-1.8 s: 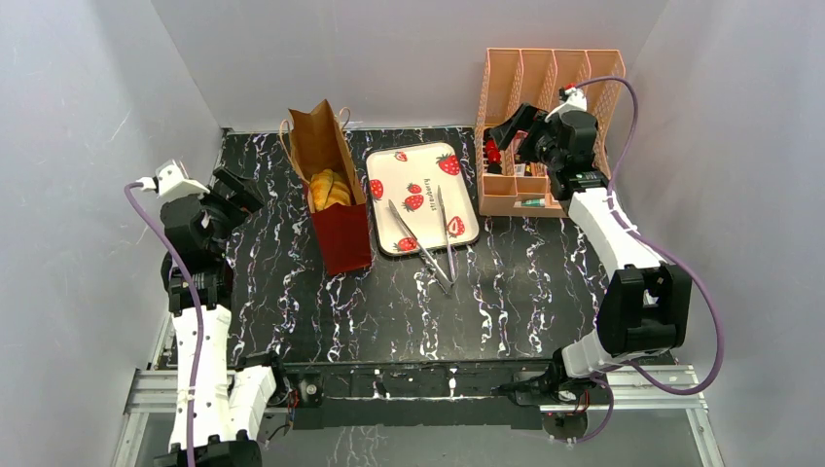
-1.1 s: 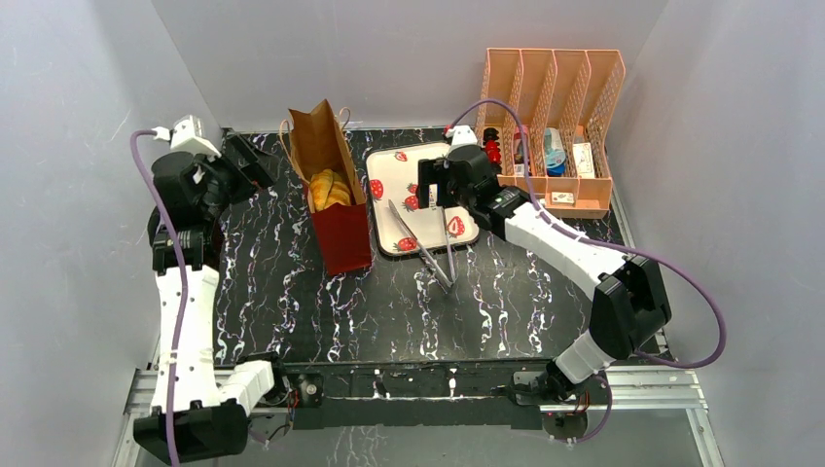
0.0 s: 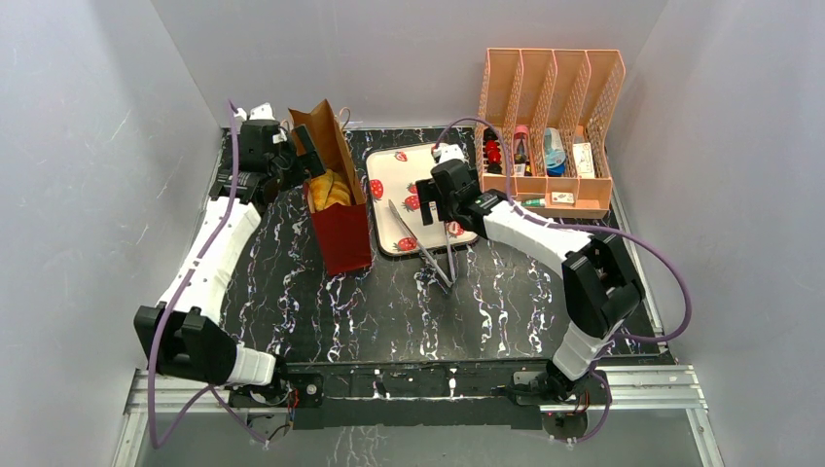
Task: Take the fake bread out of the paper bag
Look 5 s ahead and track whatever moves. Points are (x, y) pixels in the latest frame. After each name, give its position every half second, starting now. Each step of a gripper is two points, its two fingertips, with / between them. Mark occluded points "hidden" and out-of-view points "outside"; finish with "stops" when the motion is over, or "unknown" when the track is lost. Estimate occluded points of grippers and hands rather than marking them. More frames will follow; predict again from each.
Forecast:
red paper bag: (330, 194) (330, 194) (330, 194) (330, 185) (322, 175) (311, 175) (301, 176) stops
golden fake bread piece: (324, 187) (324, 187) (324, 187) (326, 180) (316, 172) (301, 169) (289, 167) (290, 168) stops
orange fake bread loaf: (336, 196) (336, 196) (336, 196) (336, 192) (325, 186) (309, 184) (297, 183) stops
robot's left gripper: (284, 179)/(319, 165) (286, 175)/(321, 162) (301, 165)/(304, 164) (297, 161)/(297, 161) (283, 141)/(283, 141) (255, 124)/(255, 124) (260, 140)/(260, 140) (260, 141)/(260, 141) (265, 141)/(265, 141) (271, 143)/(271, 143) (278, 143)/(278, 143)
robot's right gripper: (428, 211)/(459, 203) (426, 218)/(458, 210) (425, 224)/(456, 215) (421, 228)/(453, 218) (419, 230)/(450, 220) (417, 233)/(448, 222) (414, 238)/(446, 227) (412, 241)/(443, 229) (416, 240)/(447, 228) (416, 241)/(447, 229) (417, 246)/(448, 234)

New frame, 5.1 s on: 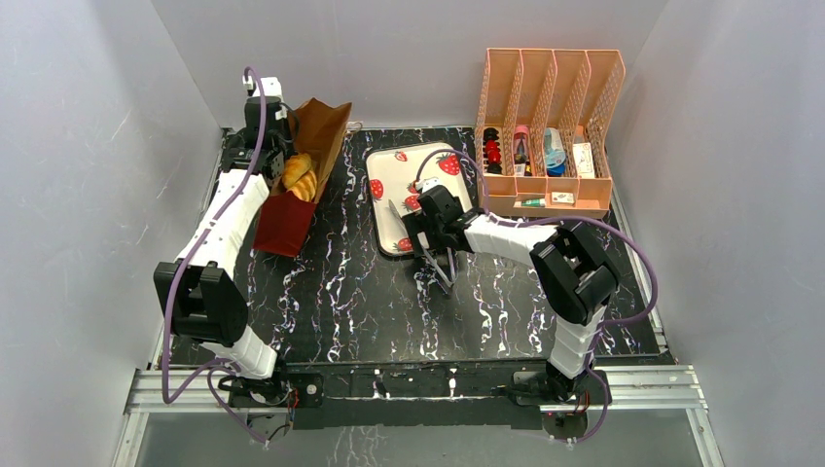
red paper bag: (298, 177) (298, 177) (300, 180) (305, 184) (319, 191) (333, 198) (338, 201) (338, 200) (337, 204) (324, 215) (305, 228)
metal tongs: (432, 241) (432, 241) (427, 240) (427, 240) (427, 240) (427, 240) (427, 236) (425, 236) (419, 230) (404, 228) (398, 229)
golden fake bread piece: (295, 170) (296, 172) (300, 172) (305, 175) (315, 182) hidden hidden hidden hidden hidden hidden
orange fake bread loaf: (303, 186) (303, 186) (306, 188) (309, 193) (316, 199) (324, 205) hidden hidden hidden hidden hidden
robot's left gripper: (277, 143)/(277, 143) (280, 146)/(280, 146) (282, 146)/(282, 146) (288, 152)/(288, 152) (312, 156)/(312, 156) (329, 158)/(329, 158) (335, 165)/(335, 165) (331, 173)/(331, 173) (333, 173)/(333, 173) (314, 184)/(314, 184) (301, 189)/(301, 189)
robot's right gripper: (417, 246)/(448, 234) (416, 245)/(442, 236) (421, 243)/(432, 239) (420, 244)/(431, 240) (421, 244)/(431, 241) (421, 245)/(431, 242) (420, 236)/(429, 233) (418, 238)/(427, 235) (407, 226)/(415, 224) (385, 231)/(393, 229) (392, 230)/(400, 227)

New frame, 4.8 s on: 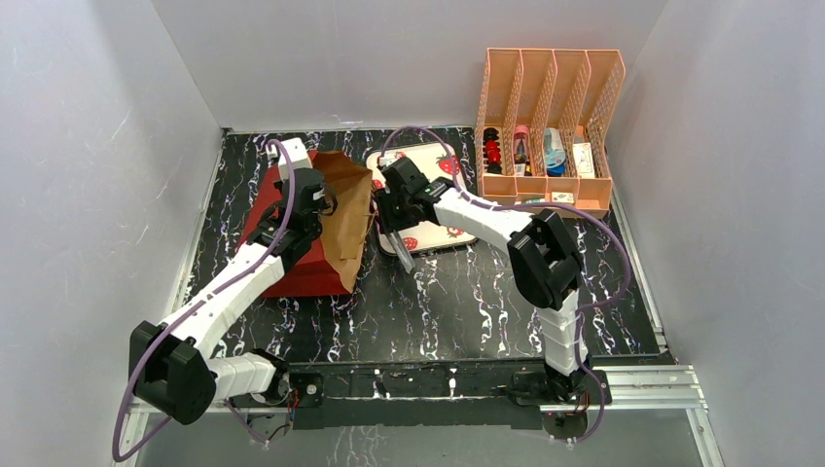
red paper bag: (307, 227) (302, 228) (304, 229) (306, 230) (308, 231) (310, 232) (310, 233) (308, 236) (305, 239) (299, 240) (293, 241)
metal tongs: (392, 230) (409, 228) (401, 237) (391, 246) (381, 256) (371, 265) (361, 269) (352, 266) (343, 264) (338, 263) (333, 262)
robot's left gripper: (307, 188)/(307, 188) (301, 191)/(301, 191) (307, 195)/(307, 195) (313, 200)/(313, 200) (317, 197)/(317, 197) (319, 199)/(319, 199) (318, 202)/(318, 202) (318, 209)/(318, 209) (320, 211)/(320, 211) (316, 210)/(316, 210) (310, 210)/(310, 210)
robot's right gripper: (382, 230)/(390, 228) (404, 231)/(412, 229) (419, 217)/(428, 215) (412, 212)/(421, 209) (378, 256)/(386, 252) (367, 275)/(375, 270) (351, 271)/(360, 266) (342, 271)/(354, 265) (335, 271)/(349, 265) (326, 267)/(340, 261) (324, 266)/(335, 261)

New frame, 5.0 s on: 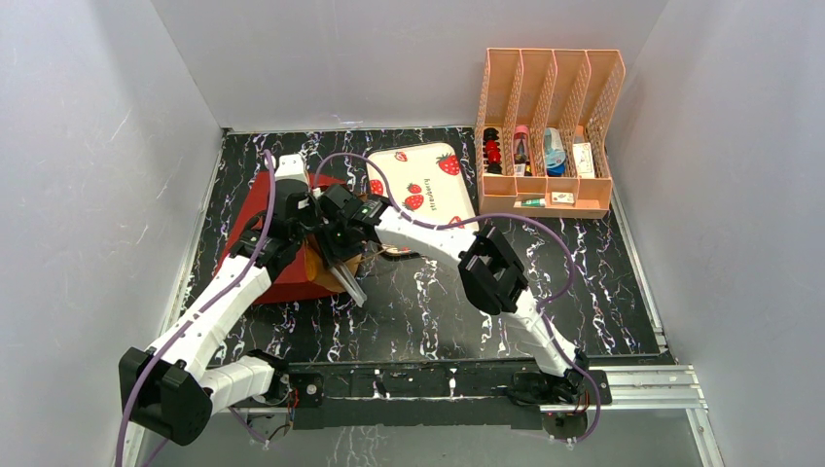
robot's right gripper: (326, 266)/(337, 262) (343, 271)/(352, 267) (343, 268)/(351, 265) (336, 263)/(345, 260) (334, 266)/(344, 262) (333, 268)/(343, 263) (324, 260)/(335, 255) (321, 258)/(333, 253) (318, 254)/(330, 248) (318, 251)/(328, 246) (346, 257)/(355, 253)

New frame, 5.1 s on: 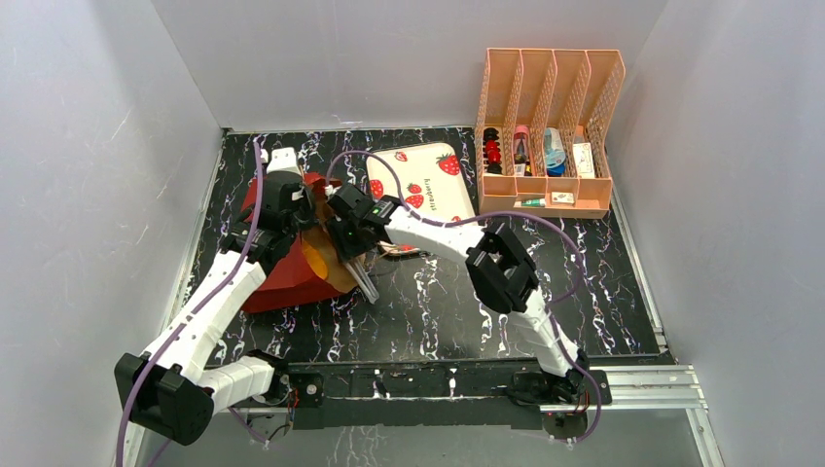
metal tongs: (344, 258) (347, 257) (350, 256) (354, 257) (359, 267) (352, 266) (351, 264) (348, 259) (344, 253) (343, 249) (342, 246)
robot's right gripper: (339, 259)/(349, 254) (348, 252)/(356, 249) (347, 258)/(354, 254) (347, 261)/(356, 256) (353, 275)/(362, 269) (340, 268)/(351, 260) (346, 269)/(358, 261) (339, 262)/(351, 253) (340, 258)/(351, 250) stops

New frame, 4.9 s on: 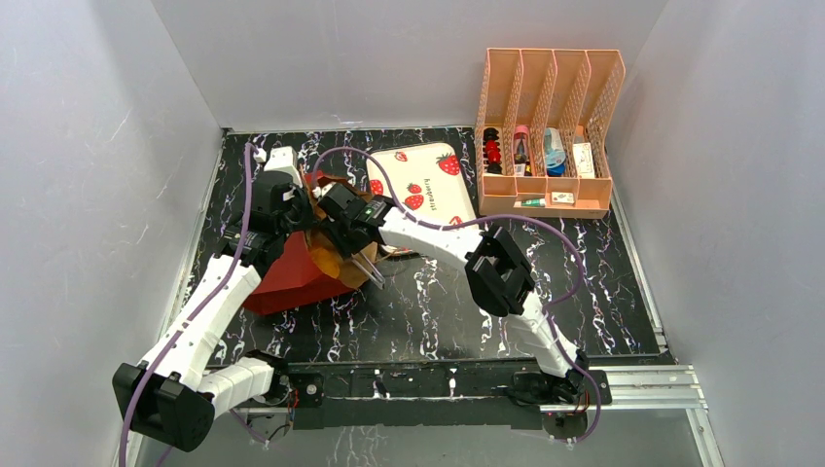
metal tongs: (343, 246) (339, 243) (337, 244) (343, 243) (354, 239) (373, 237) (388, 228) (410, 219) (432, 209) (452, 200) (451, 207)
golden fake bread piece: hidden hidden hidden (311, 209) (319, 204) (336, 198) (350, 182) (381, 172) (414, 163) (444, 156) (445, 161)
orange fake bread loaf: (324, 259) (324, 257) (321, 258) (319, 261) (320, 262) (320, 258) (317, 252) (314, 251) (310, 251) (306, 250) (304, 247)
robot's left gripper: (313, 209)/(313, 209) (313, 209)/(313, 209) (310, 210)/(310, 210) (307, 213)/(307, 213) (308, 213)/(308, 213) (309, 212)/(309, 212) (307, 209)/(307, 209) (294, 203)/(294, 203) (287, 203)/(287, 203) stops
robot's right gripper: (343, 252)/(352, 246) (338, 250)/(350, 241) (337, 247)/(338, 247) (343, 247)/(346, 245) (353, 243)/(357, 241) (372, 240)/(377, 238) (390, 229)/(395, 226) (415, 223)/(420, 221) (454, 194)/(459, 193) (454, 207)/(458, 205) (443, 218)/(456, 214)

